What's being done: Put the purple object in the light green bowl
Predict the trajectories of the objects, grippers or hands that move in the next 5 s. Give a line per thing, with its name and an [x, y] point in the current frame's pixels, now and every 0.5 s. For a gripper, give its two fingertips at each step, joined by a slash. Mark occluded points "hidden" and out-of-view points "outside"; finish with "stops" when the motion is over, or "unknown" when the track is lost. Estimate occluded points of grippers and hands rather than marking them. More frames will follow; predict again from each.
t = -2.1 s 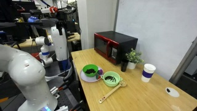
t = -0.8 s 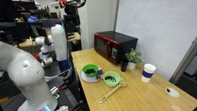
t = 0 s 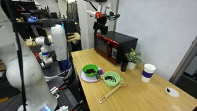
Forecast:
gripper: [102, 39]/[96, 35] [106, 48]/[100, 44] [107, 52]/[101, 48] [107, 52]/[101, 47] [108, 56]/[103, 51] [108, 65]/[104, 60] [106, 67]/[102, 62] [103, 69]/[99, 65] [103, 71]/[100, 66] [103, 73]/[99, 68] [102, 74]/[99, 69]

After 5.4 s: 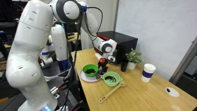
purple plush toy: [100, 72] [100, 72] [100, 72] [100, 71] [100, 67] [102, 63] [106, 62] [110, 65] [110, 68] [110, 71] [112, 73]
gripper: [102, 75]/[98, 70] [102, 74]/[98, 70] [101, 74]/[99, 71] [101, 73]/[99, 70] [101, 69]/[98, 66] [103, 65]/[100, 62] [107, 64]/[104, 60] [111, 67]/[109, 63] [110, 70]/[109, 66] [111, 74]/[109, 69] [113, 75]/[111, 71]

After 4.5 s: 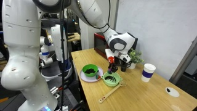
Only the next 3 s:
purple plush toy: [110, 71] [112, 73] [112, 75] [111, 79] stops
gripper: [111, 74]/[109, 69] [113, 75]/[111, 71] [113, 77]/[112, 73] [114, 78]/[111, 71] [111, 74]/[108, 68] [104, 69]/[100, 65] [100, 68]/[95, 65]

